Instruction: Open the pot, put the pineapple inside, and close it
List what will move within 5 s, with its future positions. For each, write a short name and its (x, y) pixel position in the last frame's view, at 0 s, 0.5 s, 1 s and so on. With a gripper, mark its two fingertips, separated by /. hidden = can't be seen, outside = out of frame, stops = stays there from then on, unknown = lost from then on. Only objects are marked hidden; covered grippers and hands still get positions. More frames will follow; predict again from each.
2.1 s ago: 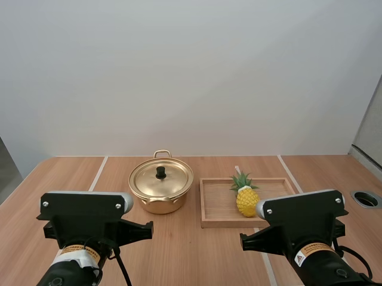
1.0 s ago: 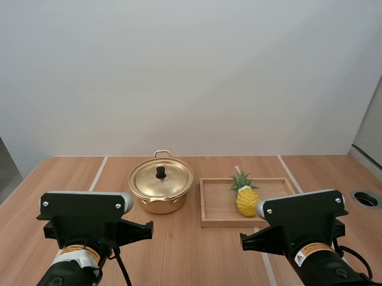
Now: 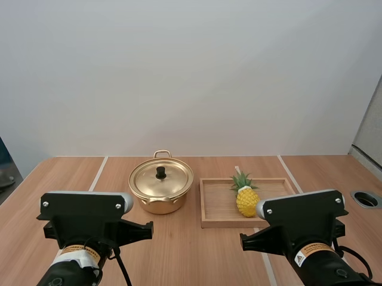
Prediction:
gold pot lid with black knob: (161, 178) (161, 178) (161, 178) (161, 178) (161, 178) (161, 178) (161, 178) (161, 178) (161, 178) (161, 178) (162, 144)
robot's left gripper: (116, 204)/(116, 204) (116, 204)/(116, 204) (116, 201)/(116, 201) (108, 203)/(124, 203) (86, 173)/(127, 177) outside/(79, 38) (95, 90)/(130, 106) (142, 143)/(162, 158) (154, 162)/(172, 173) (152, 164)/(169, 175) (157, 169)/(165, 174)
robot's right gripper: (273, 214)/(276, 213) (273, 214)/(276, 213) (271, 214)/(274, 214) (271, 217)/(279, 215) (267, 187)/(306, 178) (305, 94)/(367, 79) (284, 132)/(324, 115) (263, 139)/(300, 129) (263, 144)/(300, 134) stops

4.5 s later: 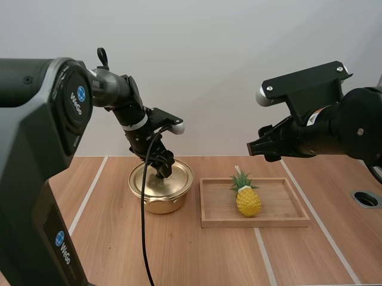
gold pot lid with black knob: (161, 178) (162, 144) (163, 111) hidden hidden hidden hidden hidden hidden hidden hidden
toy pineapple: (247, 196) (247, 196) (247, 196) (247, 196) (247, 196) (247, 196) (247, 196) (246, 195) (246, 192) (249, 91) (218, 84)
robot's left gripper: (152, 164)/(169, 175) (157, 169)/(165, 174) (158, 141)/(165, 146) outside outside outside outside outside outside stops
robot's right gripper: (263, 144)/(300, 134) (262, 144)/(299, 134) (262, 144)/(299, 134) (262, 144)/(299, 134) (248, 148)/(280, 144) (237, 183)/(265, 180) (235, 193)/(262, 191) (233, 204)/(259, 200) (235, 204)/(258, 200) (236, 99)/(262, 96) (236, 25)/(269, 21)

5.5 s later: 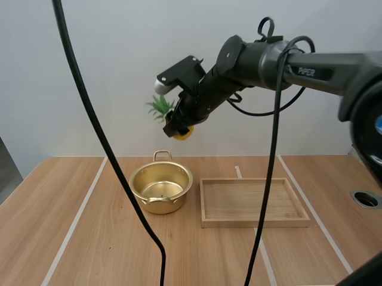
gold pot lid with black knob: hidden hidden hidden hidden hidden hidden hidden hidden (154, 63) (159, 141) (162, 180)
toy pineapple: (174, 120) (171, 168) (168, 180) (167, 182) (164, 187) (162, 187) (162, 187) (162, 187) (162, 187) (162, 187) hidden
robot's left gripper: outside outside outside outside outside outside outside outside (147, 59)/(158, 63) (155, 135)/(164, 138) (161, 172)/(169, 175)
robot's right gripper: (169, 133)/(186, 119) (170, 181)/(182, 167) (164, 190)/(177, 177) (164, 192)/(177, 180) (159, 170)/(175, 157) (169, 128)/(186, 112) (241, 34)/(243, 34) outside outside outside outside

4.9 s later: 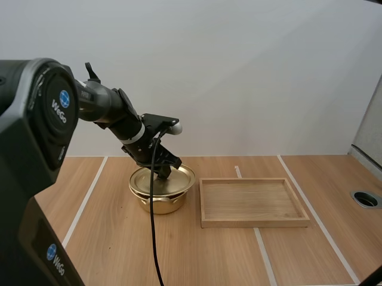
robot's left gripper: (162, 172)/(169, 174) (157, 170)/(164, 174) (159, 172)/(166, 175) (156, 143)/(176, 152) outside outside (36, 20)/(103, 32) (53, 90)/(108, 93) (69, 126)/(116, 127) (99, 173)/(138, 177) (97, 195)/(135, 194)
robot's right gripper: outside outside outside outside outside outside (331, 7)/(336, 7) (287, 105)/(291, 105) (239, 152)/(242, 150) (250, 191)/(253, 189) (257, 193)/(260, 193)

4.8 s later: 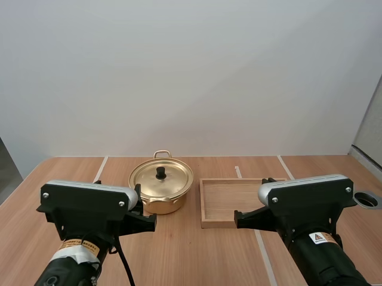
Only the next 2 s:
robot's left gripper: (101, 187)/(138, 189) (97, 206)/(134, 203) (97, 207)/(134, 203) (97, 207)/(134, 203) (111, 206)/(121, 205)
robot's right gripper: (265, 185)/(268, 185) (258, 198)/(260, 197) (254, 206)/(257, 206) (270, 204)/(273, 205) (281, 211)/(281, 211)

